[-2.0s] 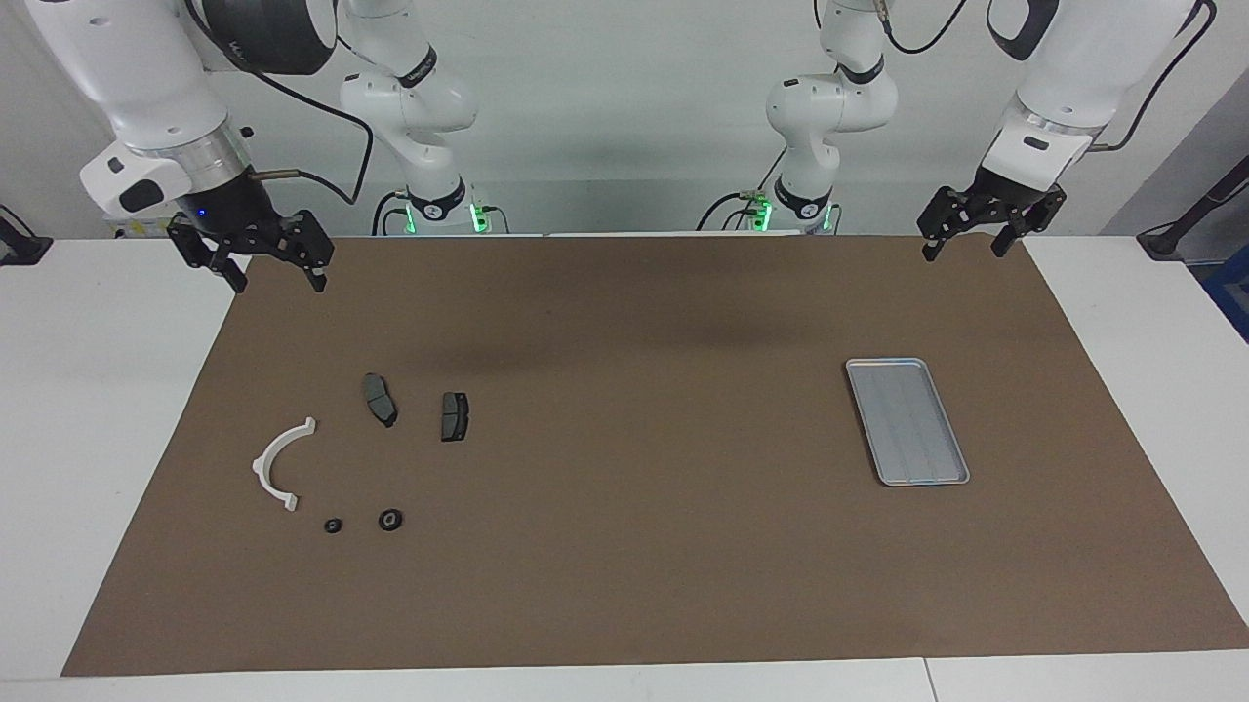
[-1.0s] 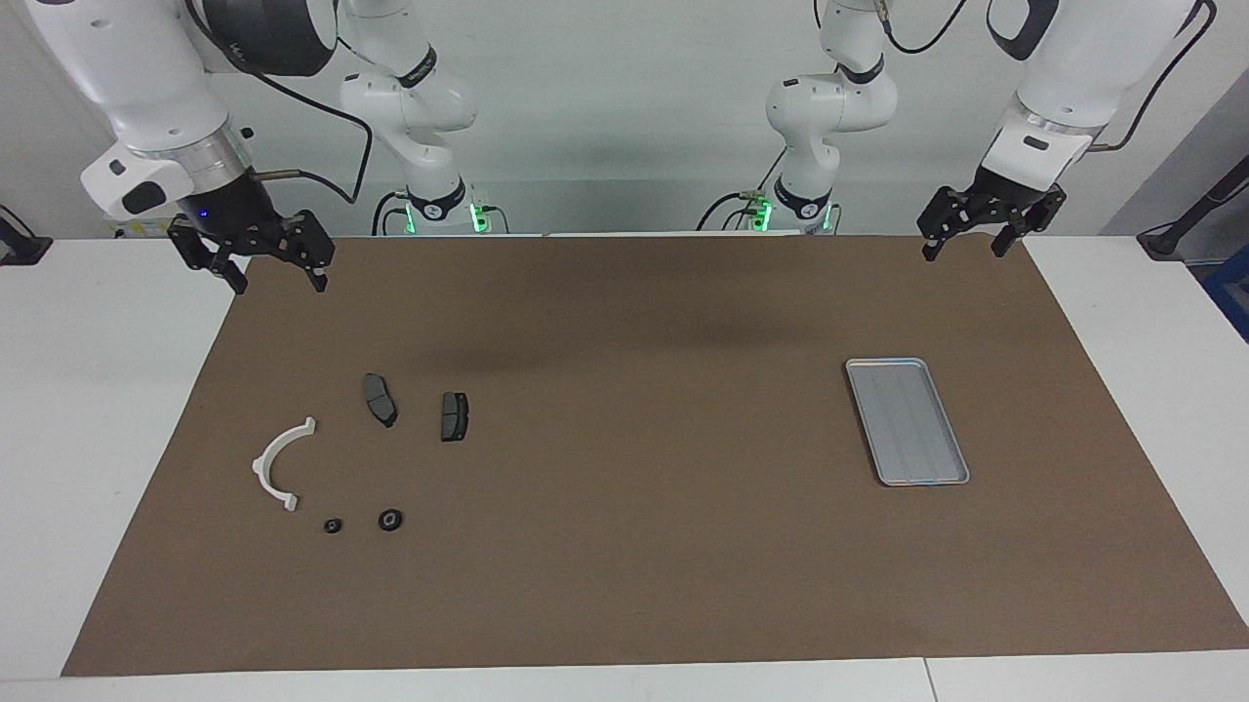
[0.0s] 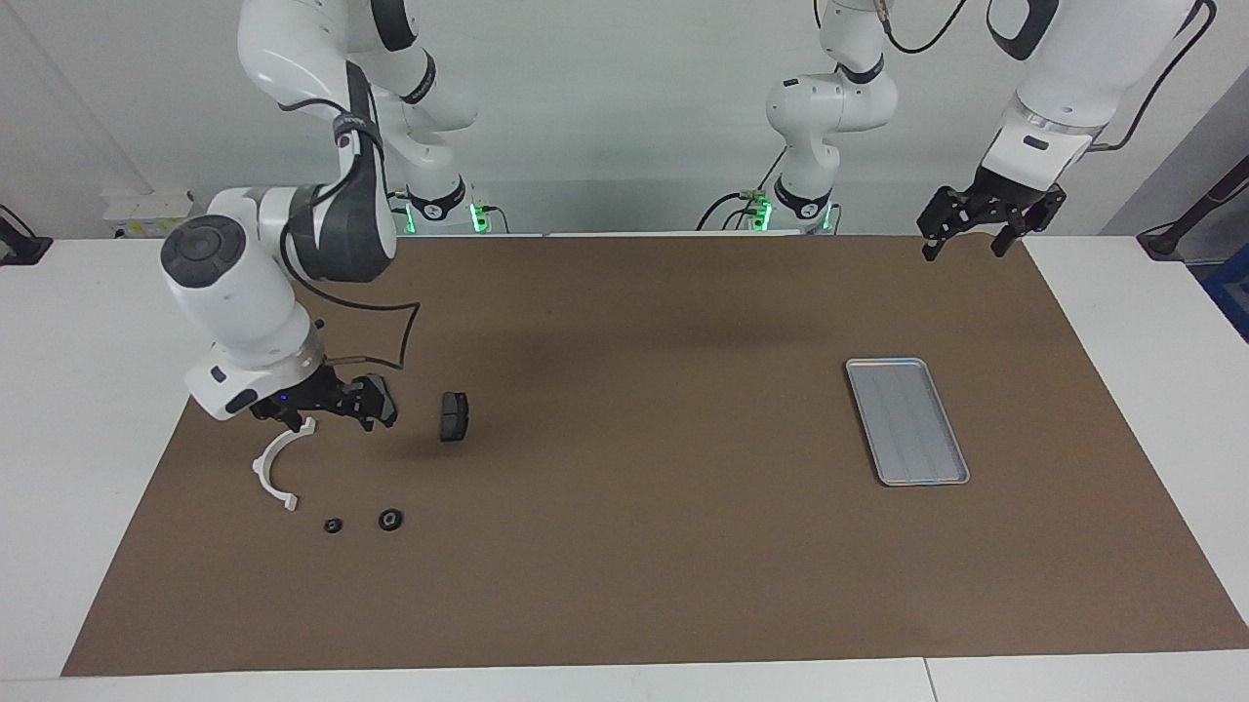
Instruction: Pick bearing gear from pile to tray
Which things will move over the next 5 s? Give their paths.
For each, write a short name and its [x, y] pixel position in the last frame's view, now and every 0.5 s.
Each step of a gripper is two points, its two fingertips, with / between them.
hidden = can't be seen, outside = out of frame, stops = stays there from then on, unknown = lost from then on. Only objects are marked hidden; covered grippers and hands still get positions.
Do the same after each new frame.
robot's right gripper: [300, 426]/[366, 425] [335, 461]/[397, 460] [346, 494]/[405, 494] [348, 503]/[406, 504] [352, 509]/[410, 510] [352, 516]/[410, 519] [356, 516]/[409, 519] [360, 511]/[407, 514] [368, 514]/[404, 516] stops

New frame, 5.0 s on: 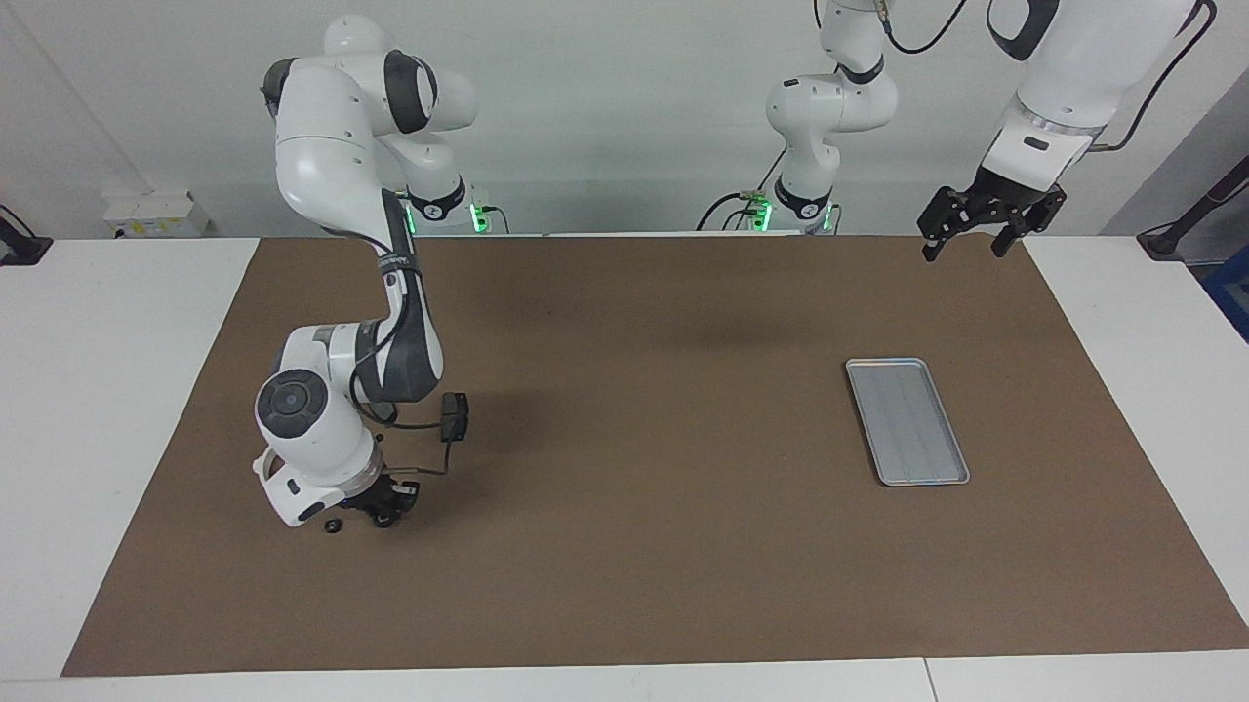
larger black bearing gear: [383, 519] [423, 497] [548, 455] [659, 398] [708, 375] [715, 388] [712, 397] stops
robot's right gripper: [374, 512]/[396, 514] [413, 489]/[435, 493] [544, 447]/[563, 456] [652, 389]/[670, 400] [703, 367]/[719, 379] [709, 382]/[724, 394] [707, 394]/[721, 406] [706, 396]/[721, 408] [702, 395]/[726, 415] [685, 394]/[716, 417] [600, 388]/[654, 413]

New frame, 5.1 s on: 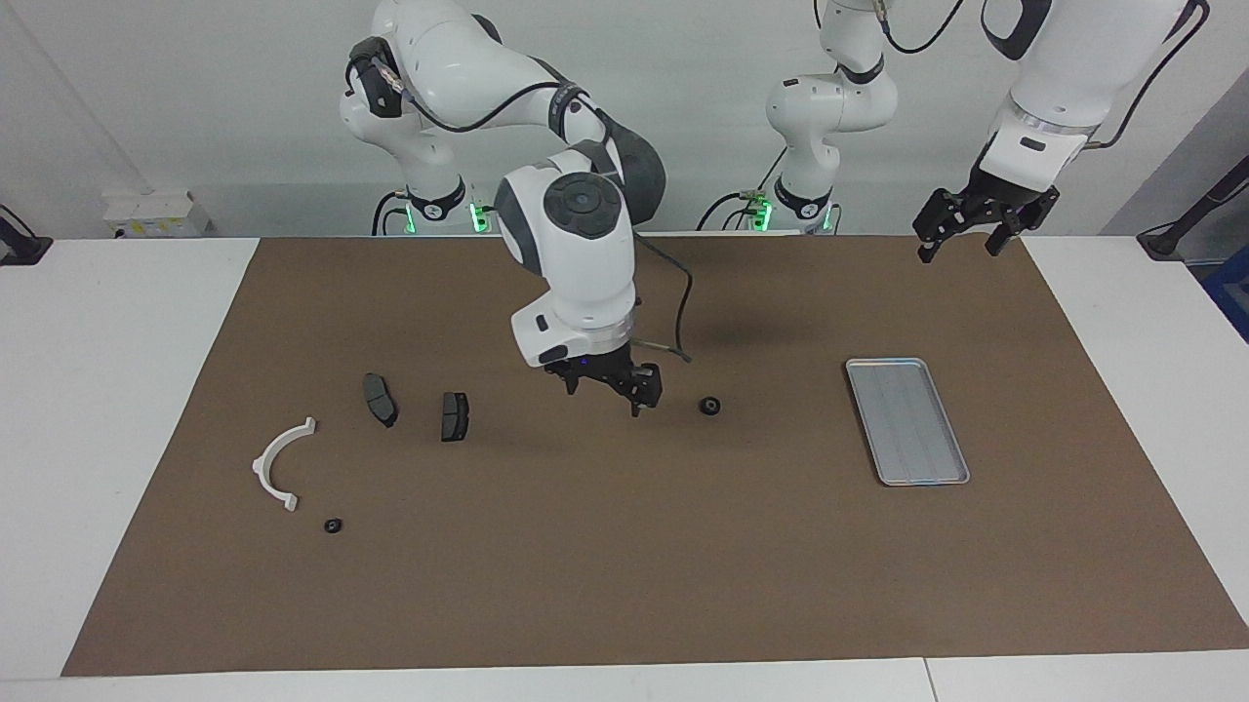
larger black bearing gear: [708, 406] [708, 406] [708, 406] [708, 406] [708, 406] [707, 406] [704, 406] [707, 406] [791, 390] [901, 373] [906, 379]
robot's left gripper: [928, 258]/[990, 249] [835, 303]/[887, 287] [733, 397]/[778, 377] [701, 418]/[743, 396] [698, 421]/[731, 402] [696, 420]/[730, 402] [701, 420]/[725, 407] [708, 419]/[722, 411] [802, 396]/[818, 387] [910, 381]/[927, 376] [905, 388]/[922, 384]
robot's right gripper: [574, 391]/[632, 411] [434, 431]/[502, 435] [309, 462]/[376, 461] [283, 492]/[348, 493] [283, 508]/[345, 509] [289, 517]/[351, 518] [296, 520]/[351, 520] [299, 520]/[353, 522] [305, 521]/[350, 523] stops

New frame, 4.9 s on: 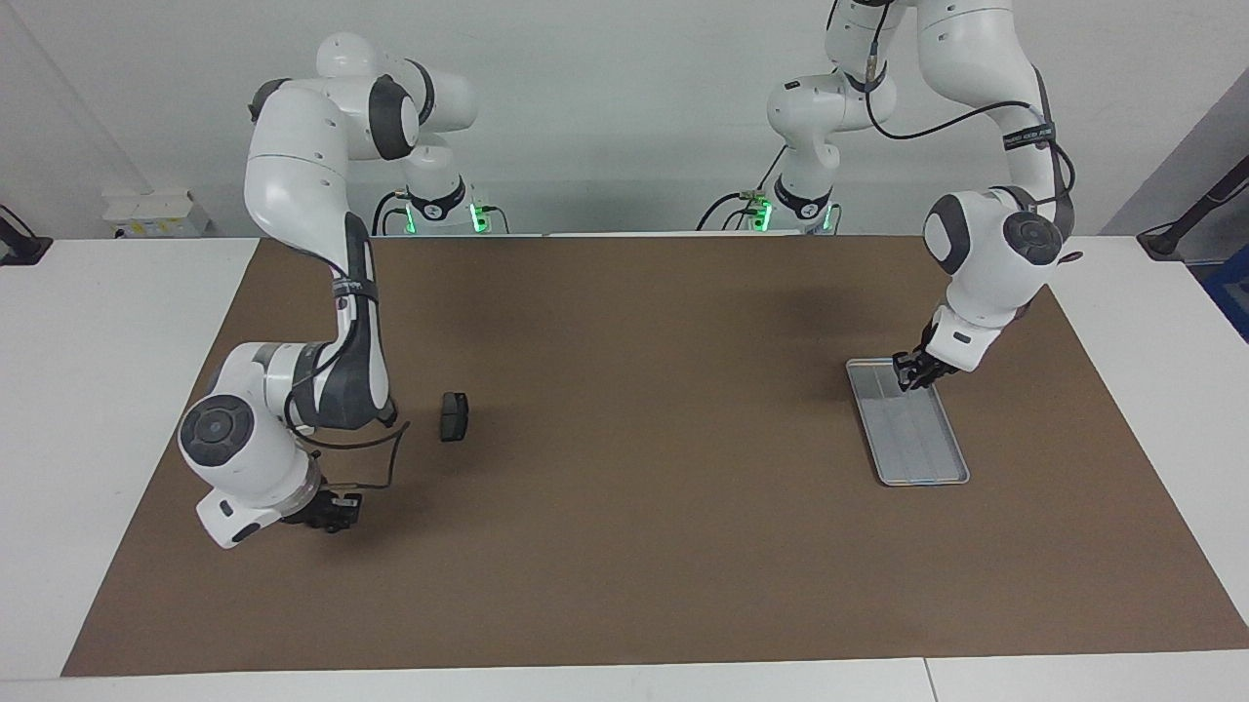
smaller black bearing gear: [334, 525] [334, 525] [334, 525] [342, 518] [373, 493] [460, 444] [582, 387] [678, 368] [695, 403] [697, 419] [697, 421]
robot's left gripper: [908, 388]/[926, 384] [895, 390]/[912, 386] [891, 391]/[907, 386] [888, 391]/[907, 386] [895, 387]/[940, 374] [910, 382]/[957, 369] stops
robot's right gripper: [313, 522]/[345, 523] [314, 522]/[345, 523] [326, 523]/[345, 523] [328, 523]/[344, 523] [350, 500]/[366, 500] [450, 437]/[465, 441] [580, 377]/[593, 384] [675, 361]/[687, 369] [692, 399]/[702, 408] [693, 414]/[703, 422] [694, 418]/[707, 428]

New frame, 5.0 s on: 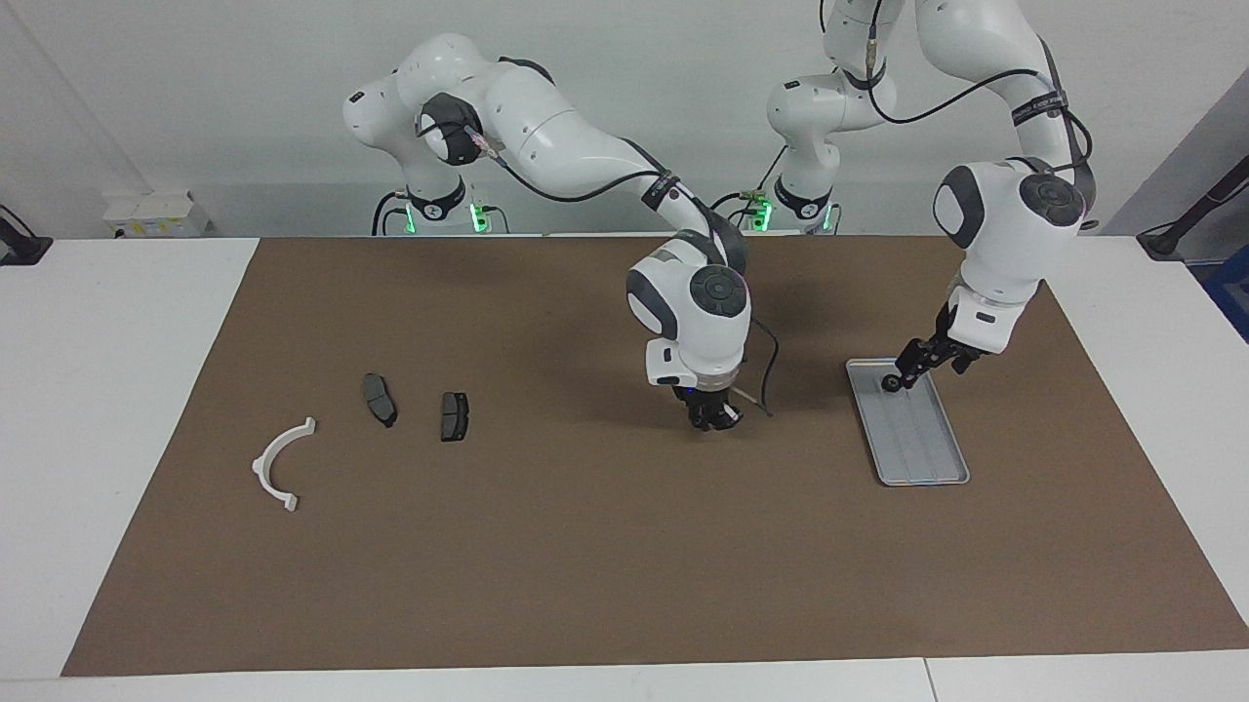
smaller black bearing gear: [697, 421] [697, 421] [697, 421] [697, 421] [697, 421] [697, 421] [697, 421] [694, 421] [703, 420] [796, 411] [905, 406]
robot's left gripper: [911, 385]/[959, 370] [909, 386]/[955, 371] [844, 396]/[888, 377] [716, 427]/[760, 404] [700, 436]/[739, 413] [688, 432]/[722, 412] [691, 434]/[716, 418] [690, 433]/[712, 419] [701, 426]/[711, 420] [815, 413]/[826, 406] [911, 411]/[923, 406]
robot's right gripper: [694, 418]/[707, 428] [680, 405]/[719, 435] [593, 362]/[652, 385] [392, 318]/[467, 315] [271, 280]/[348, 272] [246, 255]/[321, 253] [248, 257]/[323, 256] [253, 274]/[327, 273] stops

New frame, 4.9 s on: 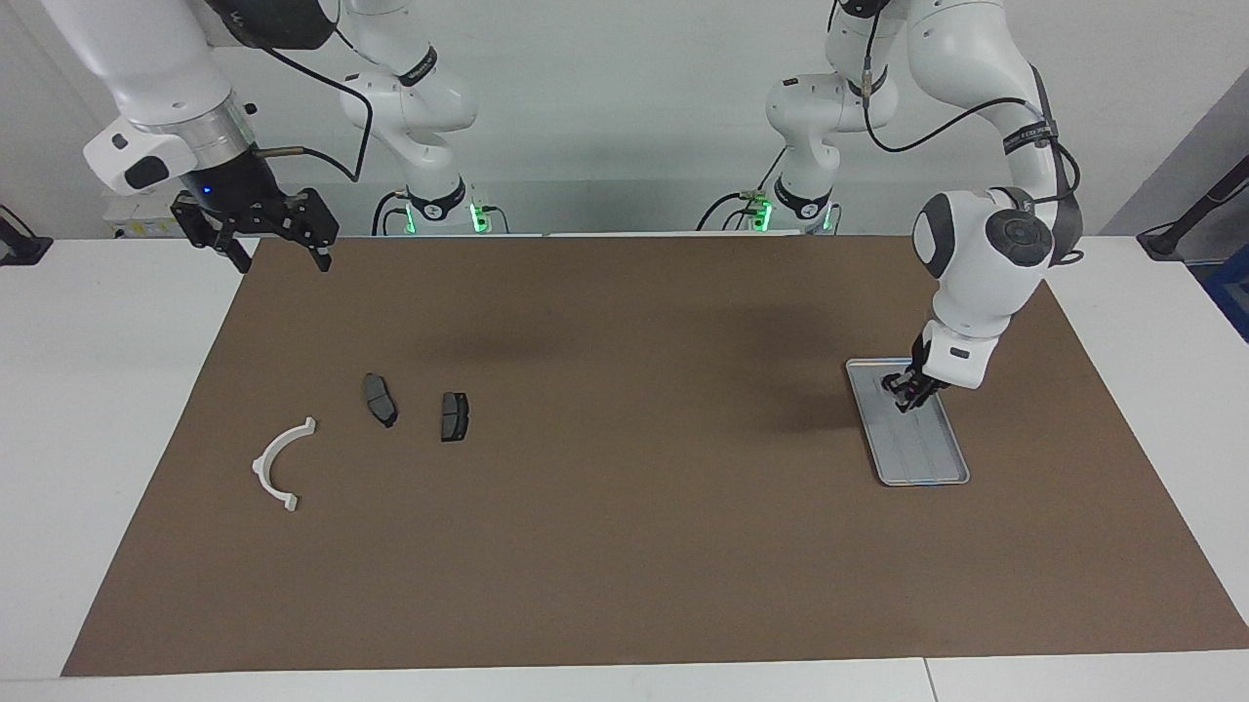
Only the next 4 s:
smaller black bearing gear: [904, 404] [911, 420] [908, 427] stops
robot's left gripper: [904, 408]/[915, 403] [914, 426]/[925, 421] [915, 434]/[925, 429] [909, 437]/[921, 432] [928, 415]/[967, 398] [963, 310]/[1015, 289] [937, 294]/[992, 276] [926, 295]/[981, 280] [936, 289]/[992, 274]

